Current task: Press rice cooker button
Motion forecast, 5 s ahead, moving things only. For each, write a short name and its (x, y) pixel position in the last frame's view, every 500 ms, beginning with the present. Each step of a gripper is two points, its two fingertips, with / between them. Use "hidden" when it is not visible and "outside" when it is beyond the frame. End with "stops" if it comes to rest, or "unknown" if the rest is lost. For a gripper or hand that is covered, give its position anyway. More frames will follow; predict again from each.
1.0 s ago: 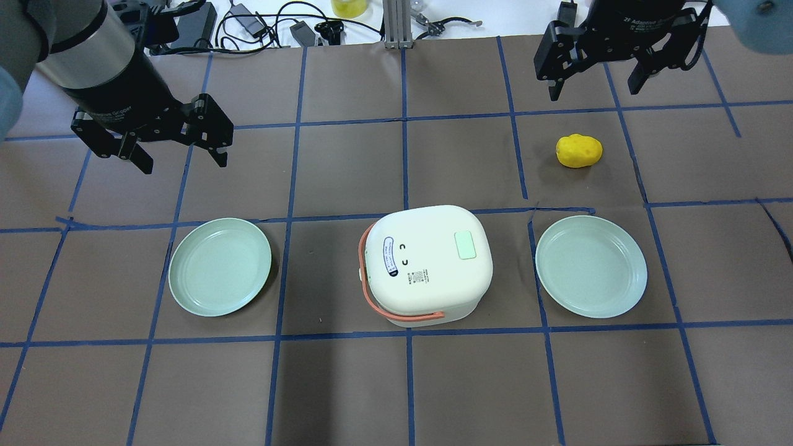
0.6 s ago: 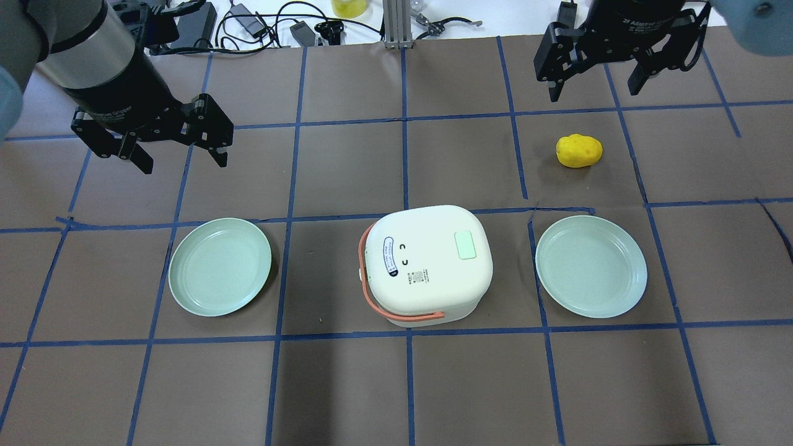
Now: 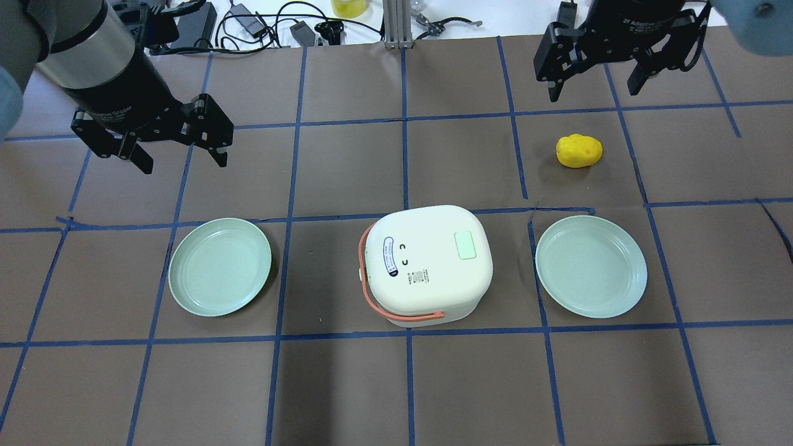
white rice cooker lid: (429, 260) (429, 260) (429, 260) (429, 260) (429, 260) (429, 260) (429, 260) (425, 254) (413, 247) (394, 244) (376, 241)
robot's right gripper: (556, 95)/(629, 89) (555, 96)/(628, 90) (555, 96)/(628, 90) (542, 111)/(606, 106) (500, 194)/(505, 194) (471, 238)/(471, 238) (465, 246)/(465, 246) (453, 228)/(485, 225) (494, 157)/(562, 153) (561, 88)/(634, 86) (572, 75)/(645, 73)

